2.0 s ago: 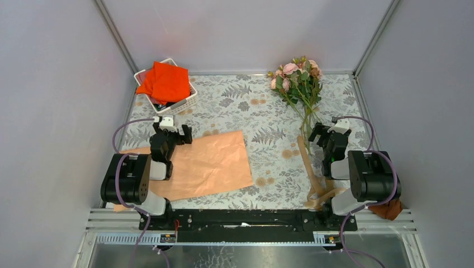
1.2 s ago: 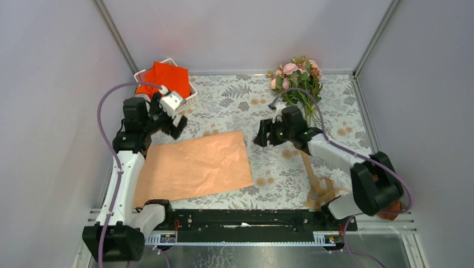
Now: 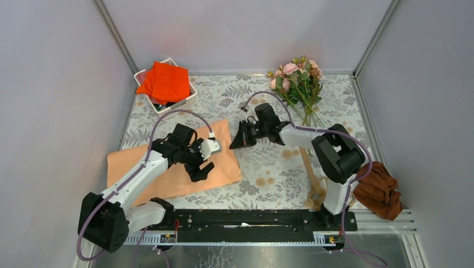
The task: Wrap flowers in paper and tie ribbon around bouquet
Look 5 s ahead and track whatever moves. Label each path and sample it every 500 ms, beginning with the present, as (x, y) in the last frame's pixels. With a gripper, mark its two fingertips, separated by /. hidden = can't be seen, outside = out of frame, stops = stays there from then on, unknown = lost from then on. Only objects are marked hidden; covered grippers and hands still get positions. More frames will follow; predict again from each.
peach and tan wrapping paper: (178, 163) (200, 138) (208, 139) (208, 139) (209, 138) (216, 131) (222, 123) (218, 107) (204, 118) (197, 123) (196, 122)
robot's left gripper: (201, 162)/(207, 178) (202, 151)/(206, 171) (193, 158)/(194, 174) (194, 156)/(196, 166) (196, 155)/(198, 159) (202, 144)/(202, 144) (208, 110)/(208, 110) (185, 96)/(185, 96) (173, 104)/(173, 104) stops
robot's right gripper: (230, 147)/(230, 147) (254, 123)/(254, 123) (260, 126)/(260, 126) (261, 128)/(261, 128) (262, 127)/(262, 127) (268, 121)/(278, 126) (269, 134)/(282, 141) (265, 122)/(277, 131) (254, 97)/(263, 106) (246, 109)/(254, 115) (247, 122)/(252, 126)

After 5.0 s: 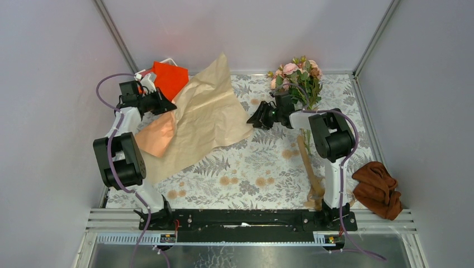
peach and tan wrapping paper: (196, 122) (194, 121) (196, 121) (196, 122) (196, 122) (196, 122) (210, 120) (243, 117) (237, 131) (236, 136) (235, 140)
robot's left gripper: (175, 105)/(175, 105) (175, 103)/(175, 103) (176, 104)/(176, 104) (177, 105)/(177, 105) (177, 106)/(177, 106) (178, 106)/(178, 106) (174, 101)/(174, 101) (194, 105)/(194, 105) (191, 104)/(191, 104) (189, 107)/(195, 108) (172, 86)/(184, 91)
robot's right gripper: (247, 122)/(252, 126) (247, 129)/(254, 133) (244, 127)/(252, 135) (227, 133)/(236, 142) (226, 128)/(233, 140) (222, 124)/(228, 135) (248, 130)/(248, 130) (301, 137)/(301, 137) (309, 128)/(315, 131) (319, 102)/(327, 104) (313, 115)/(320, 115)

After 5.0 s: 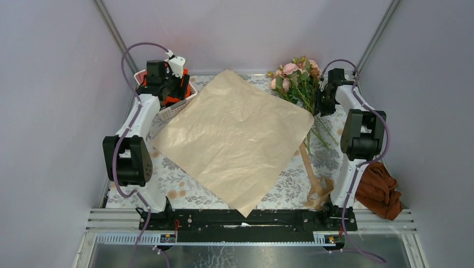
pink rose stem: (301, 93) (306, 92) (327, 83) (336, 75) (262, 85) (239, 113) (236, 118) stops
peach rose stem: (304, 93) (307, 93) (323, 91) (325, 91) (323, 93) stops
cream rose stem: (305, 95) (307, 95) (321, 94) stops
pink double-bloom stem: (310, 92) (312, 92) (325, 90) (327, 90) stops
orange flower stem: (311, 101) (313, 101) (324, 101) (326, 101) (326, 101) (326, 101) (326, 101) (326, 101) (326, 101) (326, 104) (327, 109)
robot's left gripper: (173, 86)/(185, 90) (176, 101)/(185, 107) (190, 131)/(198, 139) (215, 130)/(222, 140) (215, 126)/(223, 136) (187, 121)/(199, 130) (189, 126)/(201, 134) (188, 127)/(200, 136) (182, 124)/(195, 133) stops
robot's right gripper: (314, 115)/(320, 115) (315, 118)/(316, 118) (329, 105)/(329, 105) (336, 100)/(336, 100) (260, 108)/(260, 108) (235, 134)/(243, 134) (326, 101)/(332, 105) (320, 93)/(324, 96) (317, 96)/(321, 98) (317, 98)/(322, 100) (320, 105)/(325, 106)

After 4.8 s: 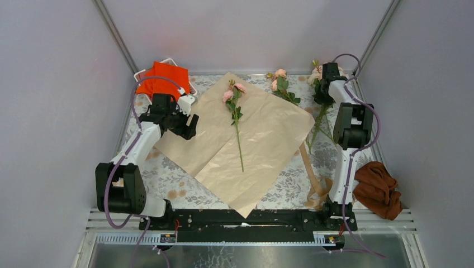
peach rose stem: (325, 95) (326, 95) (334, 81) (312, 65) (251, 84) (239, 107) (228, 127) stops
peach rose stem: (291, 98) (292, 99) (292, 100) (292, 100) (292, 100) (292, 100) (292, 100) (294, 100) (323, 66) (290, 68) (240, 106)
orange flower stem: (327, 108) (327, 110) (332, 115) (342, 124) (344, 130) (344, 130) (344, 130) (344, 130) (349, 131) (352, 131) (353, 131)
robot's right gripper: (319, 103)/(325, 105) (321, 106)/(322, 106) (331, 89)/(331, 89) (329, 72)/(329, 72) (228, 97)/(228, 97) (256, 102)/(265, 102) (284, 89)/(296, 89) (288, 92)/(289, 92) (317, 59)/(317, 59) (295, 30)/(295, 30) (231, 100)/(240, 100)

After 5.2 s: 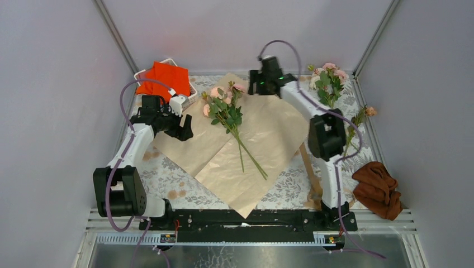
cream rose stem: (327, 99) (327, 99) (327, 98) (327, 98) (327, 60) (259, 60) (233, 111) (233, 110) (234, 110) (236, 106) (236, 106)
robot's left gripper: (179, 127)/(193, 134) (180, 127)/(193, 134) (181, 129)/(193, 136) (181, 130)/(193, 137) (181, 131)/(194, 137) (181, 131)/(194, 137) (180, 128)/(193, 134) (202, 131)/(208, 134) (215, 145)/(217, 146) (220, 148)/(221, 148) (221, 148)/(222, 148)
robot's right gripper: (249, 92)/(262, 92) (331, 97)/(342, 100) (324, 98)/(329, 99) (323, 102)/(326, 102) (322, 86)/(322, 86) (244, 67)/(244, 67) (223, 106)/(239, 106) (251, 146)/(259, 144) (244, 154)/(244, 154) (237, 149)/(237, 149) (265, 125)/(278, 127)

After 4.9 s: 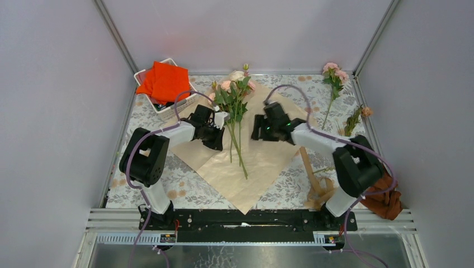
pink double-bloom stem: (331, 94) (331, 94) (330, 95) (357, 57) (327, 64) (278, 87) (237, 106) stops
orange flower stem: (350, 131) (350, 131) (350, 131) (350, 131) (350, 131) (350, 131) (350, 131) (350, 131) (345, 128) (311, 99) (277, 70)
robot's left gripper: (221, 148)/(222, 148) (218, 138)/(221, 140) (211, 131)/(215, 134) (205, 128)/(209, 131) (200, 128)/(204, 131) (197, 131)/(202, 134) stops
robot's right gripper: (252, 137)/(264, 138) (331, 96)/(343, 104) (328, 102)/(330, 102) (352, 84)/(352, 84) (270, 75)/(270, 75) (235, 112)/(235, 112) (259, 100)/(272, 102) (350, 122)/(362, 134) (351, 130)/(351, 130) (368, 93)/(368, 93) (284, 61)/(284, 61)

